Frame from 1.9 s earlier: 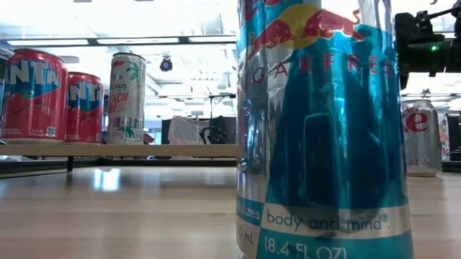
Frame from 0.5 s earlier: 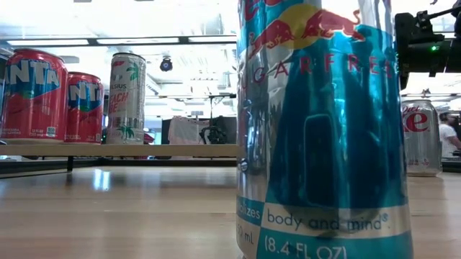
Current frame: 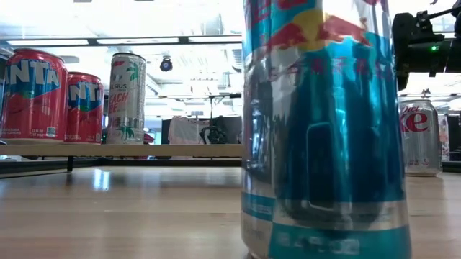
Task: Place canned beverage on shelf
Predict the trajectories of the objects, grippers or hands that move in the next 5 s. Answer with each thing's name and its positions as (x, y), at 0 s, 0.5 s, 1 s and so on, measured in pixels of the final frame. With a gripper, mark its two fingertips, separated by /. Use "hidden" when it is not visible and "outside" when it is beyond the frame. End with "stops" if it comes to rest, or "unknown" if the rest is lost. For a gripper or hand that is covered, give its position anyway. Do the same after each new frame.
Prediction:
blue and silver Red Bull can: (323, 124) (321, 125) (321, 125) (321, 125) (321, 125) (321, 125) (321, 125) (331, 126) (189, 58) (181, 65) (172, 73)
robot's left gripper: outside outside outside outside (287, 4)/outside (287, 6)/outside (291, 3)/outside outside outside (194, 6)/outside (177, 49)/(172, 32)

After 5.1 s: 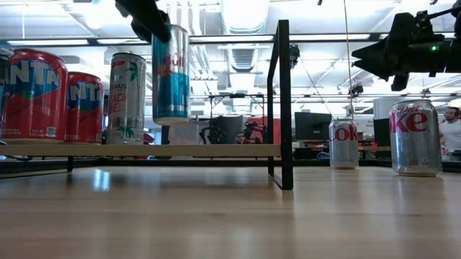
blue and silver Red Bull can: (171, 75) (179, 90) (180, 102) (184, 104) stops
robot's left gripper: (177, 53)/(172, 40) (183, 69)/(181, 59) (186, 81)/(183, 73) (191, 83)/(189, 75) (188, 88)/(187, 80) (189, 89)/(188, 81) (188, 90)/(188, 81) (184, 94)/(185, 81) (184, 87)/(185, 72) (181, 61)/(182, 43) (222, 27)/outside

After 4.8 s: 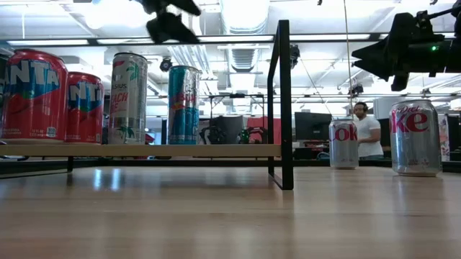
robot's left gripper: (199, 41)/(200, 15) (248, 16)/outside outside outside outside outside outside (213, 7)/outside (148, 4)/outside (114, 2)/outside (109, 9)/outside

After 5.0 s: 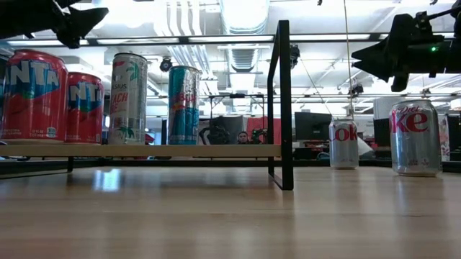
robot's left gripper: (109, 9)/outside (116, 31)/(110, 9) (114, 32)/(110, 11) (108, 45)/(115, 31) (95, 59)/(110, 50) stops
robot's right gripper: (352, 59)/(355, 67) (352, 60)/(355, 68) (352, 60)/(355, 68) (352, 60)/(355, 68) (352, 60)/(355, 68) (352, 60)/(355, 68) (353, 58)/(355, 66) (355, 51)/(356, 64) (352, 48)/(352, 62) (344, 58)/(351, 67) (336, 82)/(348, 85)

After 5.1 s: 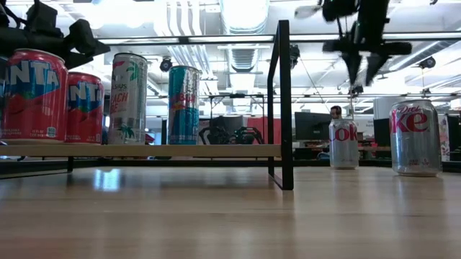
silver Diet Coke can: (344, 144) (344, 144) (344, 144) (344, 144) (344, 144) (344, 144) (344, 144) (343, 144) (341, 144) (337, 144) (330, 141)
robot's right gripper: (346, 87)/(358, 88) (346, 92)/(358, 93) (335, 109)/(348, 110) (329, 117)/(342, 117) (329, 117)/(351, 116) (322, 119)/(347, 120) (324, 136)/(349, 134) (322, 132)/(348, 132) (322, 133)/(351, 132) (320, 137)/(343, 138) (311, 133)/(334, 135)

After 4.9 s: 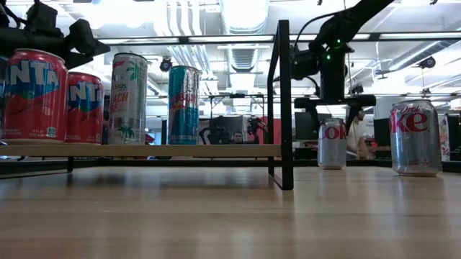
silver Diet Coke can: (332, 144) (319, 129) (295, 121) (271, 121) (253, 110) (245, 101) (237, 91) (230, 84) (228, 90) (230, 101) (234, 106)
robot's right gripper: (314, 135)/(337, 137) (304, 115)/(327, 120) (278, 108)/(300, 114) (256, 110)/(277, 114) (239, 96)/(260, 102) (225, 81)/(246, 90) (218, 70)/(240, 82) (212, 58)/(233, 73) (210, 64)/(230, 77) (210, 74)/(230, 86) (214, 79)/(231, 90)

